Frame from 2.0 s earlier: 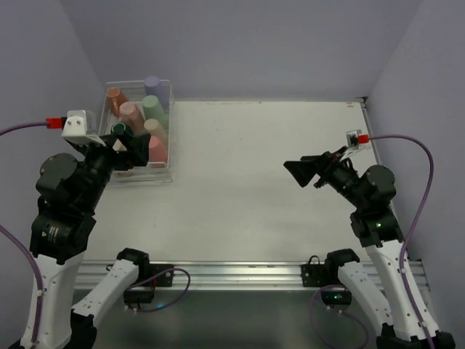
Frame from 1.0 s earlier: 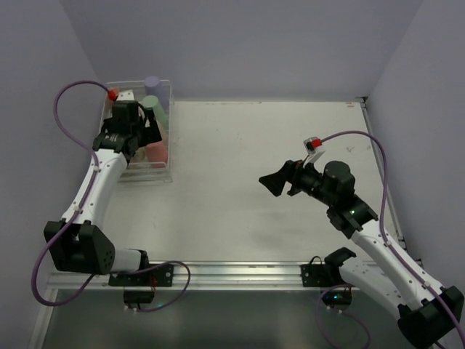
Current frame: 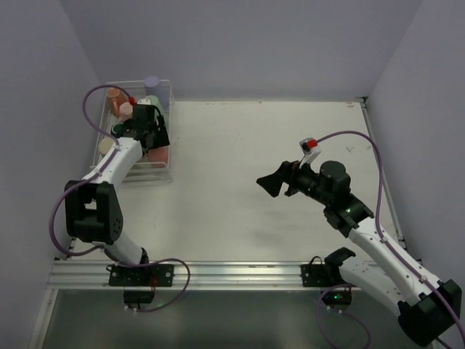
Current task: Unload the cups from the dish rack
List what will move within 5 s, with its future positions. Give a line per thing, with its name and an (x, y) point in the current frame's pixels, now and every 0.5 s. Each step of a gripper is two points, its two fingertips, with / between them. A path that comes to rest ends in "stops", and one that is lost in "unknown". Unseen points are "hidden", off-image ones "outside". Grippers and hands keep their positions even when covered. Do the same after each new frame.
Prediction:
coral pink cup: (157, 151) (165, 149) (183, 144) (200, 154) (211, 163) (224, 157) (276, 142) (302, 142) (307, 142) stops
robot's left gripper: (144, 145)/(164, 141) (140, 140)/(158, 136) (156, 131)/(172, 127) (187, 145)/(193, 147) (199, 155)/(202, 159) (191, 151)/(203, 156) (164, 158)/(187, 161) (165, 164)/(189, 170) (165, 165)/(189, 170) (162, 165)/(187, 168) (148, 145)/(175, 143)
robot's right gripper: (258, 179)/(274, 175) (255, 179)/(270, 175) (243, 169)/(250, 167) (223, 169)/(228, 168) (219, 166)/(220, 164) (220, 162)/(220, 162) (272, 135)/(273, 135) (297, 139)/(297, 139) (300, 141)/(301, 141) (295, 138)/(309, 138) (297, 114)/(322, 117)

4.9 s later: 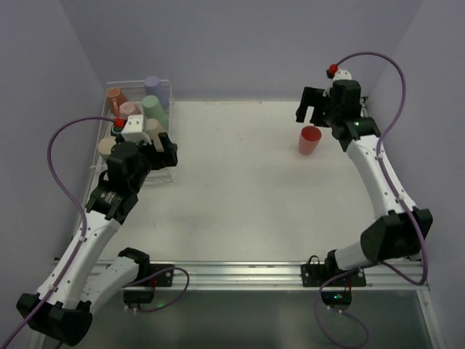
beige cup: (156, 134) (156, 134) (156, 134) (156, 134) (156, 134) (166, 130) (186, 147) (203, 159) (230, 151) (295, 122) (316, 121)
robot's left gripper: (149, 147)/(176, 146) (144, 124)/(170, 119) (139, 129)/(164, 122) (145, 133)/(164, 128) (144, 129)/(160, 126) (150, 129)/(165, 125) (178, 151)/(184, 151) (194, 161)/(197, 163) (193, 160)/(202, 164) (165, 163)/(186, 171) (177, 178)/(197, 188)
robot's right gripper: (298, 113)/(323, 116) (262, 167)/(281, 166) (258, 166)/(274, 163) (255, 169)/(271, 165) (251, 171)/(266, 167) (221, 168)/(232, 165) (208, 170)/(214, 165) (208, 166)/(209, 163) (222, 158)/(222, 158) (301, 112)/(302, 112) (308, 126)/(309, 126)

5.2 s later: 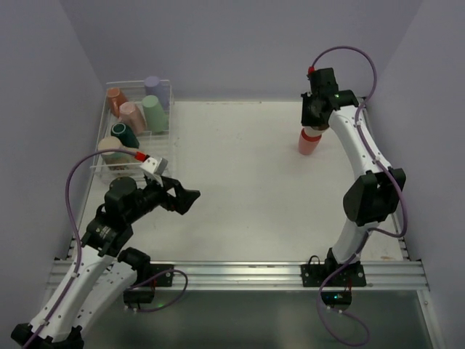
robot's left gripper: (180, 182)/(200, 193) (181, 181)/(201, 192) (181, 182)/(201, 192) (181, 182)/(201, 192) (176, 180)/(198, 188) (141, 151)/(169, 147) (103, 151)/(130, 138) (94, 154)/(119, 142) (102, 155)/(127, 145) (102, 151)/(124, 143) (100, 153)/(122, 143)
robot's right gripper: (307, 124)/(308, 124) (307, 124)/(308, 124) (304, 127)/(305, 127) (301, 130)/(307, 130) (294, 122)/(314, 124) (273, 134)/(294, 135) (258, 165)/(274, 163) (251, 169)/(265, 164) (246, 174)/(260, 167) (244, 177)/(257, 170) (237, 184)/(251, 176)

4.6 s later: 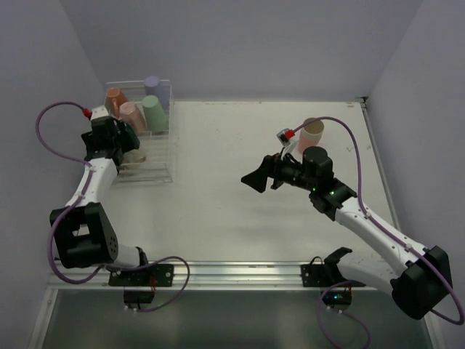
cream patterned mug: (119, 153) (119, 151) (129, 152) (153, 147) (175, 152) (183, 159) (187, 160) (213, 169) (284, 183) (315, 185) (311, 184)
robot's left gripper: (103, 152)/(124, 144) (97, 150)/(120, 139) (101, 150)/(124, 139) (129, 141)/(148, 134) (155, 146)/(168, 144) (165, 150)/(175, 152) (170, 151)/(177, 153) (159, 145)/(175, 149) (160, 151)/(179, 157) (169, 160)/(189, 171) (171, 161)/(191, 171)
robot's right gripper: (242, 179)/(256, 171) (235, 185)/(249, 177) (223, 176)/(234, 173) (208, 163)/(216, 166) (205, 147)/(208, 155) (200, 150)/(197, 155) (201, 158)/(201, 158) (218, 167)/(218, 167) (283, 179)/(284, 180) (311, 185)/(313, 185) (304, 184)/(305, 184)

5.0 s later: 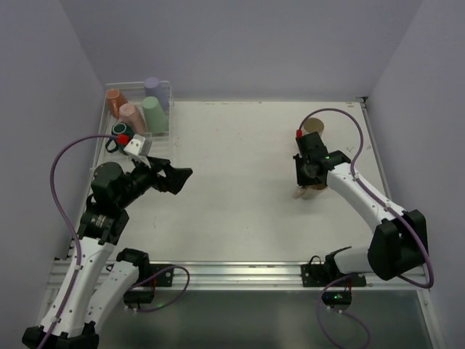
dark green mug: (124, 138) (124, 139) hidden (125, 140) (125, 140) (126, 140) (127, 140) (128, 141) (153, 146) (175, 158) (186, 165)
robot's left gripper: (171, 161)/(191, 170) (170, 160)/(191, 167) (147, 132)/(174, 130) (113, 126)/(138, 115) (106, 130)/(132, 124) (112, 134)/(137, 130) (114, 132)/(135, 130) (109, 137)/(130, 131) (132, 138)/(150, 132) (164, 151)/(173, 152) (174, 159)/(179, 160)
robot's right gripper: (303, 182)/(304, 182) (293, 174)/(310, 173) (291, 152)/(315, 151) (250, 182)/(267, 174) (243, 183)/(258, 174) (241, 186)/(256, 176) (238, 188)/(253, 179) (229, 190)/(242, 181) (216, 180)/(225, 175) (200, 180)/(207, 179) (191, 171)/(193, 170)

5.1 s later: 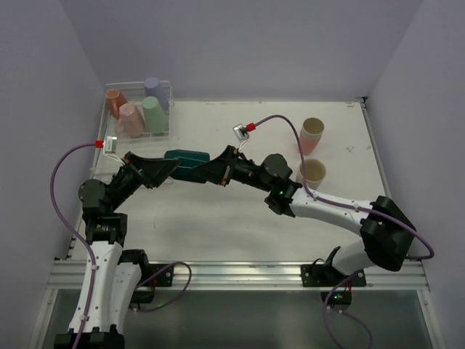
dark green mug: (187, 166) (207, 177) (248, 184) (261, 190) (262, 187) stops
light green cup: (155, 115) (155, 115) (155, 115) (155, 115) (155, 115) (155, 115) (155, 115) (155, 115) (155, 115) (155, 114) (158, 101)
robot's left gripper: (175, 159)/(179, 160) (172, 158)/(181, 159) (160, 159)/(178, 163) (152, 166)/(175, 172) (149, 168)/(172, 171) (145, 154)/(169, 154) (137, 125)/(162, 118) (138, 107)/(162, 104) (143, 102)/(165, 102) (144, 103)/(161, 102) (137, 96)/(154, 92)
robot's right gripper: (190, 171)/(191, 171) (199, 176)/(200, 175) (239, 187)/(241, 186) (255, 194)/(256, 193) (252, 192)/(254, 191) (241, 183)/(262, 172) (246, 179)/(266, 169) (239, 190)/(255, 179) (234, 193)/(249, 182) (231, 193)/(246, 182) (221, 170)/(234, 166)

